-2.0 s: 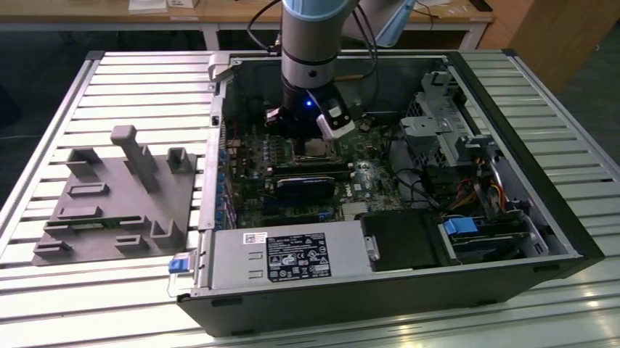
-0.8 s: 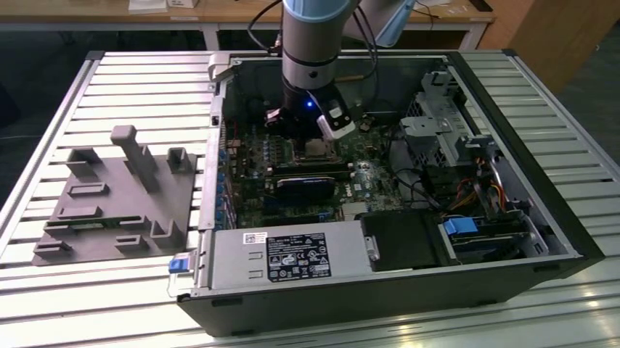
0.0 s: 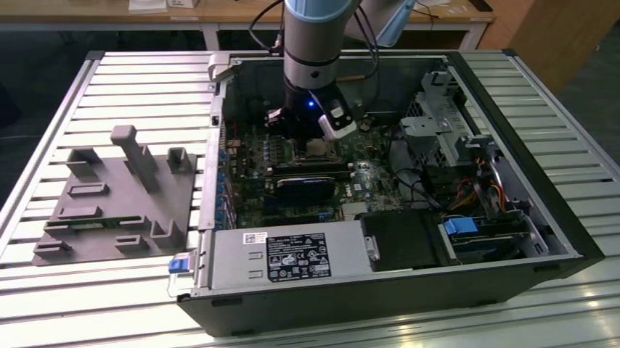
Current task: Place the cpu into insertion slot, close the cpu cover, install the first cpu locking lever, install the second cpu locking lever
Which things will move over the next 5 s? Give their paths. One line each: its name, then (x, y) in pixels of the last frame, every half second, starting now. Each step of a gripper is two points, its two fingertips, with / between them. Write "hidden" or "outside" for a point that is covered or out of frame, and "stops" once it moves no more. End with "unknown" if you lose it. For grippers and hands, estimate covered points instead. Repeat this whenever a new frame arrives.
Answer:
gripper: (303, 148)/(303, 148) (303, 147)/(303, 147) (303, 145)/(303, 145) (309, 145)/(309, 145) (314, 145)/(313, 145) (314, 144)/(314, 144) (315, 140)/(315, 140) (315, 135)/(315, 135) (316, 131)/(315, 131) stops

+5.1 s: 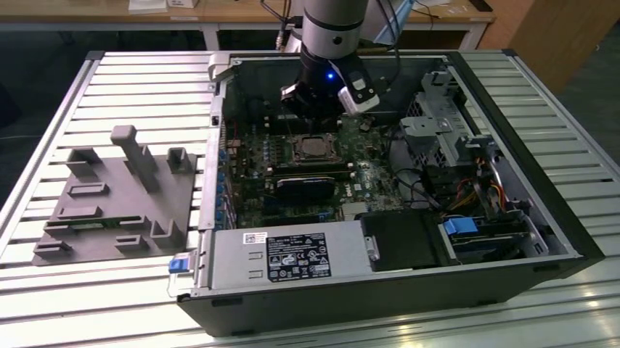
gripper: (316, 130)/(316, 130) (316, 130)/(316, 130) (316, 130)/(315, 130) (311, 130)/(310, 130) (303, 131)/(303, 131) (286, 131)/(285, 131) (285, 129)/(285, 129) (285, 126)/(285, 126) (283, 121)/(282, 121) (280, 117)/(280, 117) (278, 113)/(278, 113)

